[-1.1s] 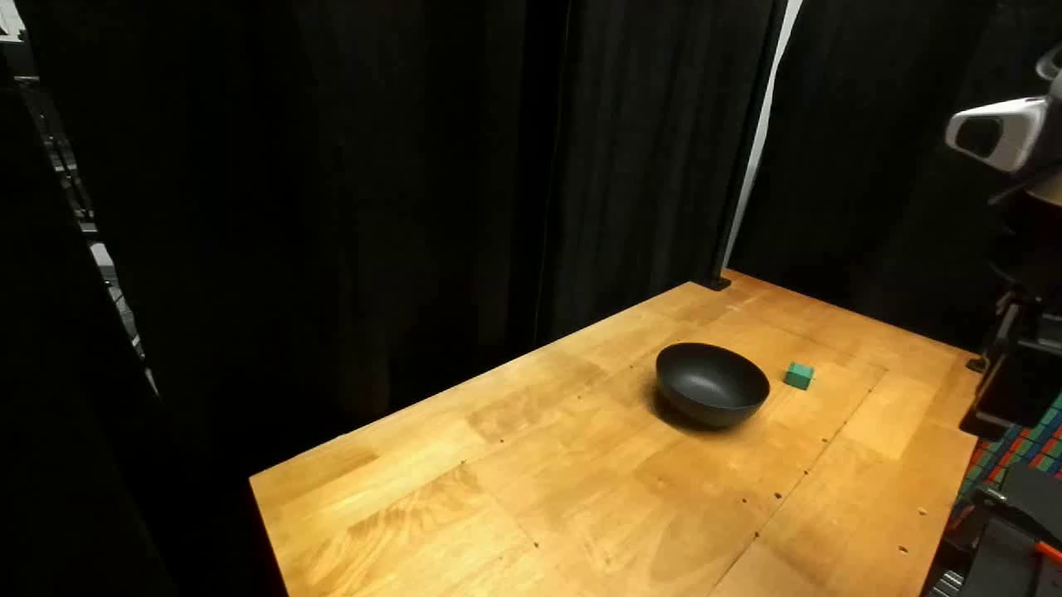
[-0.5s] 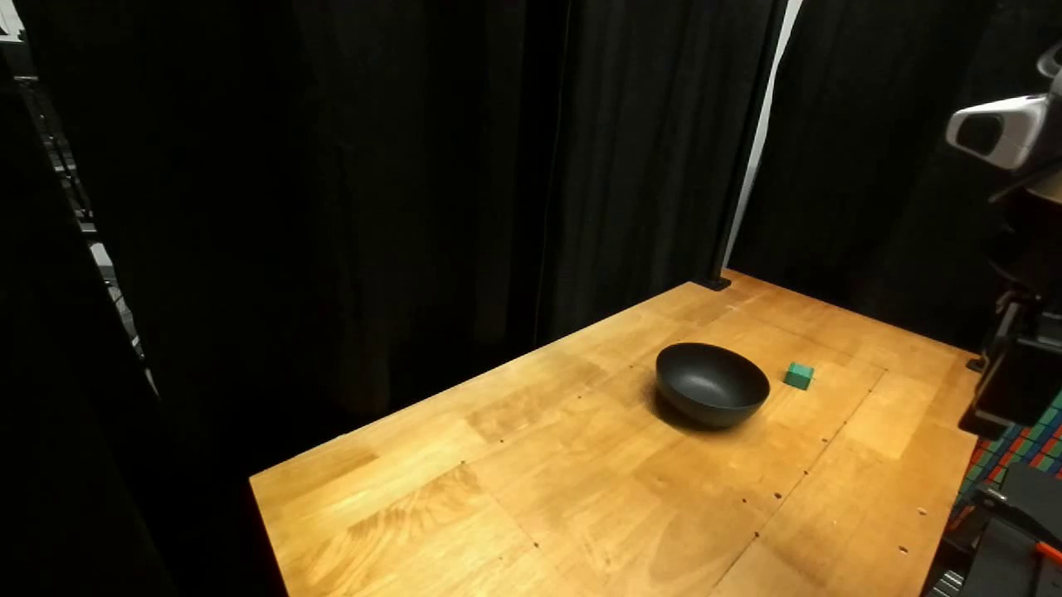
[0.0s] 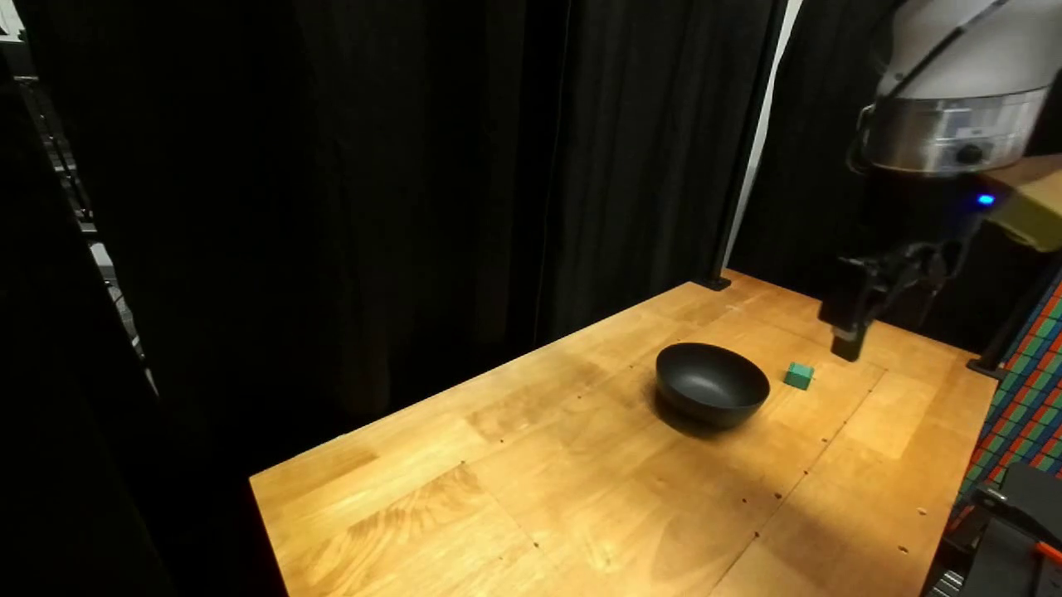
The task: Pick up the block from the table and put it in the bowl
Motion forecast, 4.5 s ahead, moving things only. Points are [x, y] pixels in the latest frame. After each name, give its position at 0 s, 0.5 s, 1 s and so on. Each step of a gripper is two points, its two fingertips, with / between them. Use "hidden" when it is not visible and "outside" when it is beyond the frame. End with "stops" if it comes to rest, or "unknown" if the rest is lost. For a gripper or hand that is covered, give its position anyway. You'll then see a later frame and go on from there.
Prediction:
green block: [798, 376] [798, 376] [798, 376] [798, 376] [798, 376] [798, 376] [797, 375] [784, 366] [765, 352] [740, 328]
gripper: [906, 320]/[848, 354] [816, 306]/[749, 312] [818, 322]/[753, 316] [817, 345]/[760, 328] [818, 362]/[771, 341] [824, 381]/[780, 359] [820, 392]/[780, 372] [798, 380]/[779, 370] [779, 361]/[759, 350] [757, 334]/[728, 318]

